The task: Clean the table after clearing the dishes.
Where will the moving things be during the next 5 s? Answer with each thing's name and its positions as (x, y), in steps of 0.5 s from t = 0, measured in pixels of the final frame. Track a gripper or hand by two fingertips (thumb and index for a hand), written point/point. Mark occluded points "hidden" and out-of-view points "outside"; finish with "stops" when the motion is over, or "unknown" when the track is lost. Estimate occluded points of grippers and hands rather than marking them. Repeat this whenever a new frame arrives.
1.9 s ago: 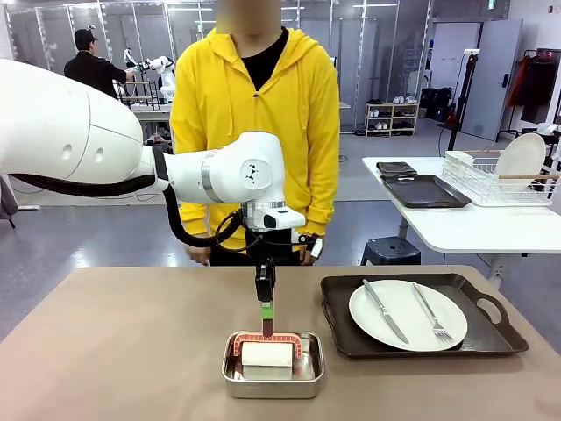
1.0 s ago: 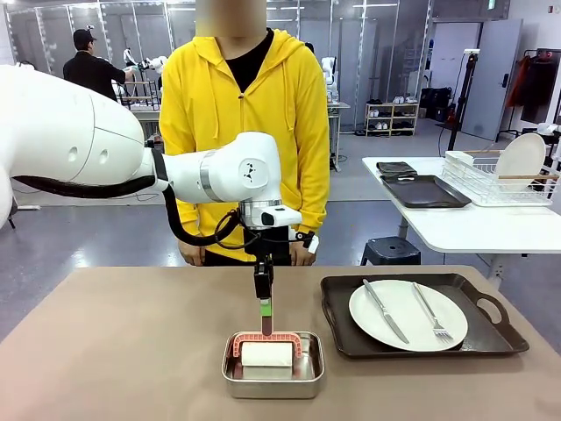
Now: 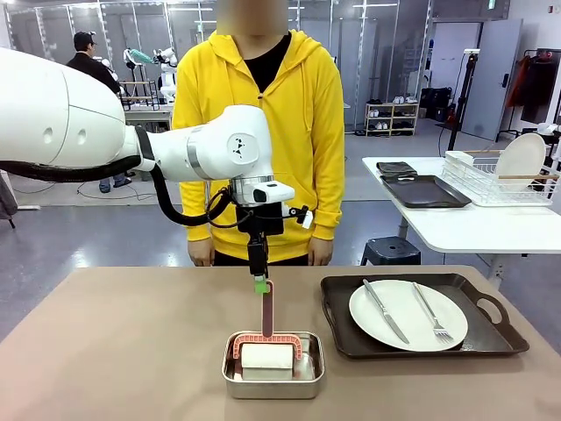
hand on the left: (213, 260)/(209, 267) (214, 259)/(211, 266) (212, 259)/(209, 266) (214, 258)/(210, 266) (213, 258)/(210, 266) (214, 258)/(211, 266) (215, 258)/(212, 266) (215, 258)/(212, 266) (212, 258)/(209, 266) (208, 259)/(204, 266) (259, 255)/(250, 260)
hand on the right: (310, 259)/(314, 266) (311, 259)/(314, 266) (309, 259)/(313, 266) (308, 258)/(312, 266) (307, 258)/(311, 266) (307, 258)/(311, 266) (308, 258)/(312, 266) (308, 258)/(312, 266) (304, 257)/(308, 265) (300, 256)/(303, 265) (363, 253)/(371, 260)
robot's left gripper: (261, 291)/(265, 277) (259, 291)/(263, 277) (260, 292)/(264, 277) (260, 292)/(264, 277) (260, 291)/(264, 277) (240, 246)/(238, 244) (160, 211)/(159, 225) (50, 230)/(49, 253) outside stops

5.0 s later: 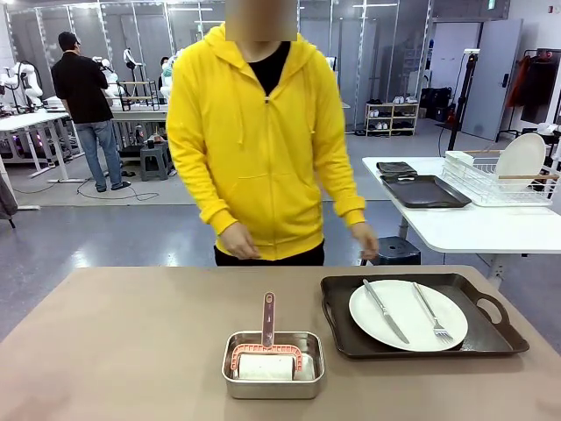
black tray with handles: (421, 316) (421, 316) (409, 306) (390, 275) (372, 234) (391, 198) (408, 187) (419, 189) (425, 190) stops
white plate: (408, 315) (408, 315) (399, 304) (385, 272) (371, 230) (391, 195) (407, 184) (417, 187) (422, 188) stops
silver knife: (386, 311) (386, 311) (379, 302) (370, 273) (361, 233) (387, 198) (404, 186) (414, 189) (421, 191) stops
silver fork: (432, 313) (432, 313) (421, 300) (401, 266) (381, 224) (395, 190) (407, 181) (416, 184) (421, 186) stops
hand on the left: (259, 255)/(250, 260) (312, 272)/(308, 286) (317, 280)/(312, 293) (314, 264)/(309, 275) (317, 238)/(311, 246) (362, 207)/(354, 214) (396, 193)/(388, 201) (415, 196)/(407, 203) (415, 202)/(408, 210) (403, 206)/(395, 214) (394, 205)/(387, 213)
hand on the right: (363, 253)/(371, 260) (448, 266)/(461, 271) (435, 267)/(448, 268) (398, 239)/(410, 239) (358, 205)/(368, 205) (362, 180)/(369, 180) (368, 170)/(375, 171) outside outside outside outside
robot's right gripper: outside outside outside outside outside outside (511, 238)/(507, 203) (438, 210)/(421, 182) (390, 214)/(365, 201) (350, 237)/(325, 233) (349, 240)/(325, 238)

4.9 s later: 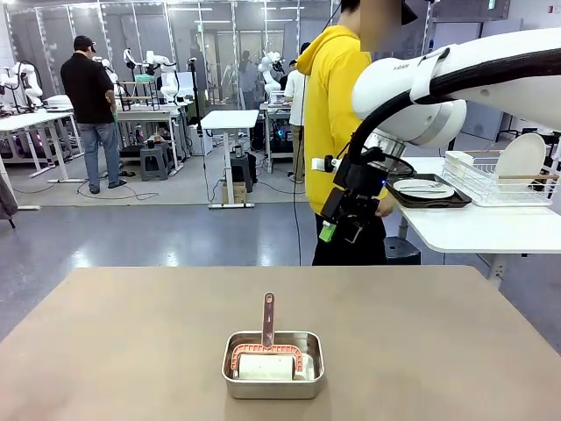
silver knife: (422, 191) (422, 191) (422, 191) (422, 191) (422, 191) (422, 191) (422, 191) (421, 174) (422, 140) (419, 134) (420, 126)
dark gray cloth: (396, 168) (397, 159) (398, 150) (399, 142) hidden hidden hidden hidden (428, 141) (415, 137) (411, 125)
hand on the left: (392, 208)/(384, 216) (405, 194)/(397, 202) (419, 181)/(410, 189) (430, 170)/(420, 178) outside outside outside outside (418, 138)/(420, 145) (418, 135)/(419, 143) (423, 131)/(422, 136)
robot's right gripper: (348, 240)/(324, 239) (350, 240)/(326, 238) (342, 244)/(322, 247) (322, 245)/(308, 252) (300, 260)/(291, 269) (289, 270)/(283, 280) (290, 269)/(284, 279) (283, 286)/(280, 293) (276, 307)/(274, 310) (272, 316)/(269, 315) (272, 320)/(270, 319)

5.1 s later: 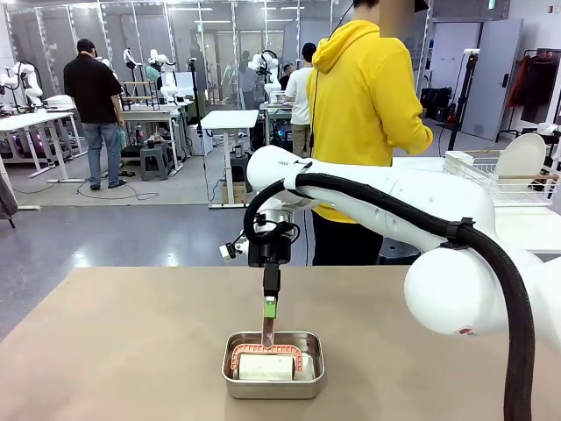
pink lint roller: (266, 351) (266, 351) (266, 348) (262, 337) (259, 325) (262, 299) (272, 249) (316, 269) (354, 319) (360, 327) (358, 323)
silver knife: (420, 125) (465, 123) (465, 156) (465, 161) stops
silver fork: (422, 186) (422, 186) (422, 186) (422, 186) (422, 186) (424, 173) (430, 139) (424, 140) (417, 137) stops
dark gray cloth: (411, 123) hidden (400, 143) hidden hidden hidden (427, 153) (427, 152) hidden (414, 140) hidden
hand on the left: (424, 130)/(422, 135) (464, 128)/(465, 134) (472, 146)/(472, 155) outside outside outside (430, 138)/(430, 145) (420, 141)/(418, 149) outside (418, 131)/(418, 138) outside
robot's right gripper: (271, 320)/(269, 319) (270, 321)/(270, 321) (269, 318)/(269, 318) (267, 315)/(266, 315) (265, 309)/(264, 308) (262, 267)/(259, 267) (281, 220)/(274, 220) (331, 244)/(322, 242) (388, 316)/(378, 314) (378, 304)/(369, 301) (378, 304)/(369, 302)

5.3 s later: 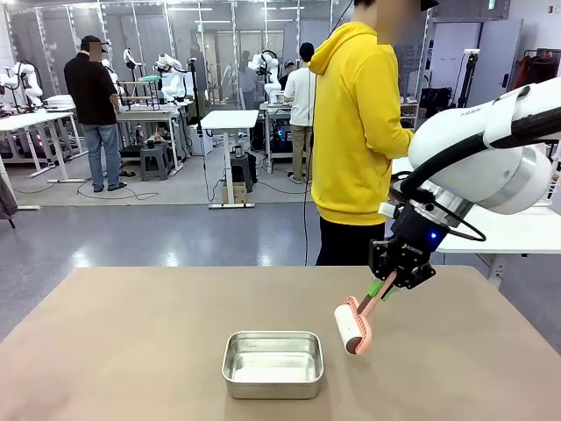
pink lint roller: (359, 318) (353, 311) (344, 305) (347, 309) (361, 309) (381, 308) (403, 307) (430, 307) (462, 307) (485, 301) (495, 291)
white plate: (423, 189) (423, 189) (423, 189) (423, 189) (423, 189) (422, 188) (422, 181) (426, 169) (414, 159) (419, 155) (421, 151)
silver fork: (414, 132) (417, 125) (472, 132) (472, 151) (473, 157) stops
dark gray cloth: (412, 139) (414, 134) (394, 142) (394, 152) hidden (404, 159) (405, 155) (405, 137) (425, 144) (424, 145) (428, 144)
hand on the left: (413, 131)/(414, 138) (417, 128)/(419, 134) (469, 129)/(471, 135) (470, 141)/(472, 148) (444, 175)/(442, 184) (435, 188)/(430, 198) (433, 178)/(426, 187) (434, 164)/(425, 173) (421, 153)/(412, 164) (423, 149)/(414, 159) (424, 146)/(414, 157)
hand on the right: outside outside outside outside outside outside outside (394, 132)/(403, 136) (413, 140)/(423, 143) (415, 141)/(424, 144) (421, 138)/(430, 141)
robot's right gripper: (381, 298)/(373, 294) (377, 296)/(370, 290) (367, 293)/(361, 287) (369, 297)/(364, 292) (383, 296)/(377, 291) (404, 294)/(398, 289) (423, 295)/(417, 289) (454, 295)/(448, 289) (489, 294)/(483, 288) (511, 290)/(504, 285) (522, 274)/(515, 269)

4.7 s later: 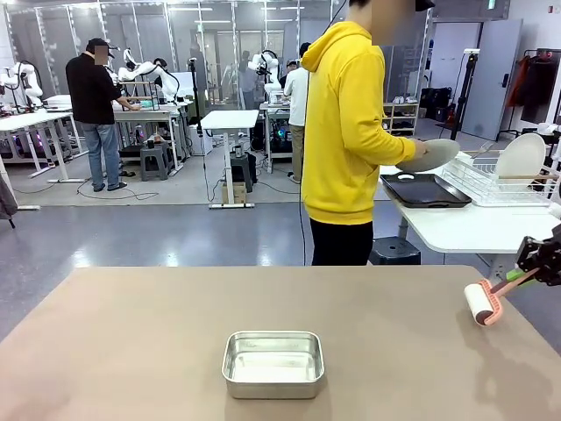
pink lint roller: (492, 297) (498, 286) (495, 282) (496, 283) (496, 283) (496, 283) (496, 283) (495, 282) (492, 279) (426, 295) (361, 310)
white plate: (426, 155) (417, 148) (421, 154) (431, 145) (483, 128) (513, 141) (515, 161) stops
dark gray cloth: (417, 145) (436, 144) (421, 139) (414, 160) (405, 153) (401, 151) (399, 155) hidden hidden hidden hidden
hand on the left: (428, 148)/(418, 159) (422, 144)/(412, 155) (424, 152)/(413, 161) (433, 142)/(422, 153) (486, 120)/(479, 133) (523, 121)/(515, 135) (535, 135)/(525, 149) (510, 151)/(502, 163) (441, 175)/(435, 184) (423, 187)/(416, 196) (405, 199)/(398, 207)
hand on the right: (412, 139)/(420, 143) (427, 138)/(437, 140) (409, 135)/(420, 136) (405, 155)/(415, 158) (400, 152)/(406, 156) (394, 145)/(401, 149) outside outside outside outside outside
robot's right gripper: (516, 283)/(508, 278) (522, 271)/(514, 266) (519, 267)/(511, 262) (520, 268)/(511, 263) (520, 268)/(511, 263) (520, 268)/(511, 263) (520, 268)/(511, 263) (520, 268)/(511, 263) (514, 262)/(506, 258) (432, 240)/(424, 241) (339, 261)/(332, 264)

